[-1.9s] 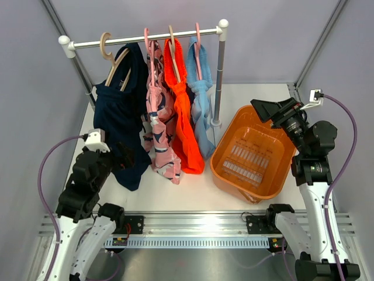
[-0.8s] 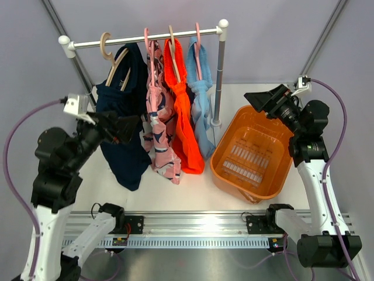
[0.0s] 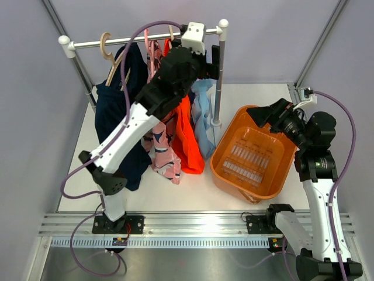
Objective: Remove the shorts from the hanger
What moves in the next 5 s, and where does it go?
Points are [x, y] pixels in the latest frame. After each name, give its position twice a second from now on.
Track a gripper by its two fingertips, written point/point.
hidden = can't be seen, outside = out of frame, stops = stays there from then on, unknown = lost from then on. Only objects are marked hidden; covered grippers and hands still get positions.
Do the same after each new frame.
light blue shorts: [200, 100] [200, 100] [200, 99] [196, 99] [187, 104] [181, 124] [177, 138] [174, 145] stops
pink plastic hanger: [199, 63] [199, 63] [199, 63] [197, 63] [188, 67] [183, 95] [180, 113] [178, 121] [177, 124] [176, 124] [172, 125]
orange shorts: [183, 111] [182, 111] [181, 112] [179, 112] [175, 114] stops
pink and navy patterned shorts: [161, 117] [161, 117] [161, 117] [160, 117] [157, 118] [153, 119] stops
robot's left gripper: [194, 55]/[219, 59] [187, 56]/[209, 58] [195, 59]/[200, 59] [197, 60]/[197, 60] [187, 54]/[188, 54] [190, 89]/[191, 89] [187, 111]/[187, 111] [181, 115]/[182, 115] [179, 118]/[180, 118] [178, 118]/[179, 118] [174, 122]/[174, 122]
robot's right gripper: [249, 109]/[261, 113] [251, 112]/[265, 115] [251, 113]/[265, 115] [252, 113]/[266, 116] [252, 112]/[265, 116] [236, 111]/[248, 112] [205, 111]/[218, 109] [205, 109]/[216, 108] [202, 109]/[206, 109] [201, 108]/[201, 108] [216, 90]/[216, 90]

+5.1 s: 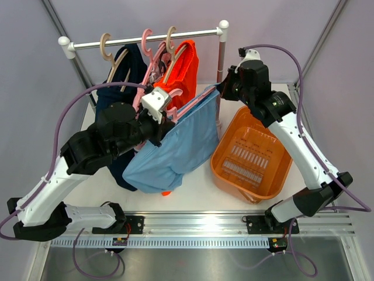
light blue shorts: [175, 148] [171, 153] [187, 157] [251, 103] [281, 107] [250, 139] [247, 152] stops
pink plastic hanger: [171, 125] [167, 117] [172, 94] [171, 96] [172, 103] [178, 113] [183, 108] [185, 86] [187, 73] [199, 67] [201, 63]
robot's left gripper: [174, 124]/[174, 124] [161, 118]/[161, 118] [168, 95]/[169, 95] [165, 97]/[165, 97] [166, 101]/[167, 101] [177, 107]/[177, 107] [186, 101]/[186, 101] [191, 77]/[191, 77] [188, 62]/[189, 62] [201, 57]/[201, 57] [201, 55]/[202, 55]
robot's right gripper: [221, 87]/[221, 87] [208, 106]/[208, 106] [189, 118]/[189, 118] [316, 22]/[316, 22] [290, 42]/[290, 42] [263, 93]/[263, 93] [248, 122]/[265, 125] [246, 118]/[265, 121] [245, 118]/[264, 121] [249, 119]/[269, 122] [253, 122]/[273, 125]

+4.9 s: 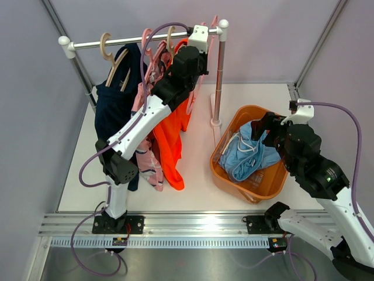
pink plastic hanger: [200, 64] [201, 64] [199, 72] [199, 72] [201, 73] [202, 73] [201, 73] [197, 73] stops
orange shorts: [174, 112] [174, 112] [174, 112] [174, 112] [174, 112] [174, 112] [173, 111] [171, 110] [168, 111] [162, 125] [156, 148]
beige plastic hanger: [171, 68] [171, 68] [171, 68] [171, 68] [171, 68] [171, 68] [172, 68] [171, 67] [167, 68] [162, 88] [157, 118]
robot's left gripper: [202, 55]/[202, 56] [199, 59]/[205, 60] [190, 52]/[208, 56] [155, 49]/[179, 53] [161, 57]/[181, 62] [168, 64]/[186, 69] [171, 59]/[183, 62] [176, 59]/[176, 59] [173, 61]/[174, 61] [168, 80]/[168, 80] [163, 116]/[164, 116]
robot's right gripper: [253, 122]/[273, 125] [253, 125]/[273, 128] [256, 127]/[275, 130] [256, 124]/[278, 127] [249, 122]/[270, 124] [250, 122]/[272, 123] [249, 121]/[271, 123] [246, 122]/[268, 123] [246, 121]/[268, 123] [243, 121]/[264, 122] [233, 124]/[253, 123]

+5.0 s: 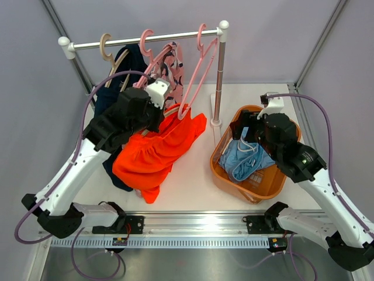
orange shorts: [156, 149] [150, 167] [155, 168] [158, 166] [161, 163] [165, 159] [159, 163] [161, 163] [211, 133] [259, 106] [272, 120]
beige plastic hanger: [157, 120] [159, 147] [164, 145] [166, 143] [171, 140] [174, 135] [165, 137] [155, 128] [151, 122] [146, 117] [145, 120]
robot's left gripper: [163, 118]/[164, 118] [165, 143]/[165, 143] [176, 143]/[176, 144] [179, 139]/[179, 139] [181, 138]/[181, 138] [180, 135]/[180, 135] [167, 131]/[168, 131] [152, 119]/[153, 119] [155, 112]/[155, 112] [142, 111]/[142, 111] [140, 112]/[140, 112]
robot's right gripper: [232, 124]/[252, 123] [223, 129]/[239, 126] [201, 140]/[215, 134] [201, 139]/[212, 135] [214, 129]/[214, 129] [232, 117]/[232, 117] [220, 124]/[220, 124] [192, 138]/[192, 138] [191, 133]/[191, 133] [326, 53]/[326, 53] [284, 65]/[284, 65]

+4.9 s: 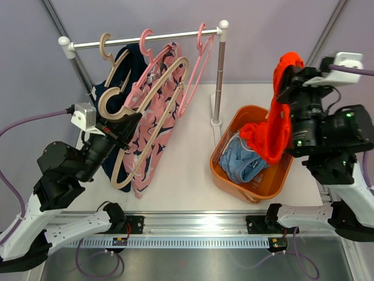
orange shorts: [274, 117] [255, 138] [246, 152] stops
beige plastic hanger: [144, 119] [146, 121] [151, 117] [159, 92] [166, 69] [175, 67] [181, 69] [182, 71] [181, 73] [183, 73] [184, 73]
robot's left gripper: [141, 112]/[141, 113] [141, 109]/[142, 109] [154, 106]/[154, 106] [160, 70]/[161, 70] [170, 53]/[170, 53] [181, 51]/[182, 51] [187, 54]/[188, 55] [180, 57]/[190, 60] [155, 60]/[180, 67] [143, 54]/[167, 59] [138, 51]/[157, 50]
robot's right gripper: [291, 63]/[291, 63] [282, 76]/[282, 76] [246, 131]/[264, 133] [244, 130]/[263, 131] [248, 131]/[267, 132] [248, 131]/[267, 132] [250, 132]/[270, 134] [250, 134]/[270, 135] [256, 133]/[279, 135] [253, 135]/[275, 135] [253, 135]/[275, 135]

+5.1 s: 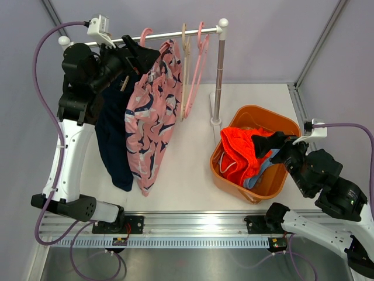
pink and navy patterned shorts: [153, 116] [153, 116] [153, 116] [154, 113] [155, 112] [154, 118] [151, 139] [154, 161] [157, 171] stops
pink plastic hanger: [152, 70] [152, 70] [152, 70] [153, 68] [154, 67] [155, 74] [154, 102] [158, 137] [162, 151] [165, 148] [168, 145]
robot's left gripper: [139, 52]/[158, 51] [136, 53]/[155, 53] [143, 61]/[161, 62] [150, 60]/[159, 61] [155, 60]/[156, 60] [154, 61]/[154, 61] [158, 94]/[159, 94] [162, 135]/[162, 135] [169, 150]/[170, 150] [180, 146]/[180, 146] [183, 142]/[184, 142]
robot's right gripper: [253, 135]/[275, 135] [249, 135]/[271, 135] [245, 134]/[267, 133] [242, 134]/[264, 133] [239, 134]/[262, 133] [239, 135]/[262, 134] [230, 136]/[252, 133] [223, 137]/[245, 134] [217, 140]/[238, 135] [203, 144]/[222, 137] [199, 142]/[217, 137]

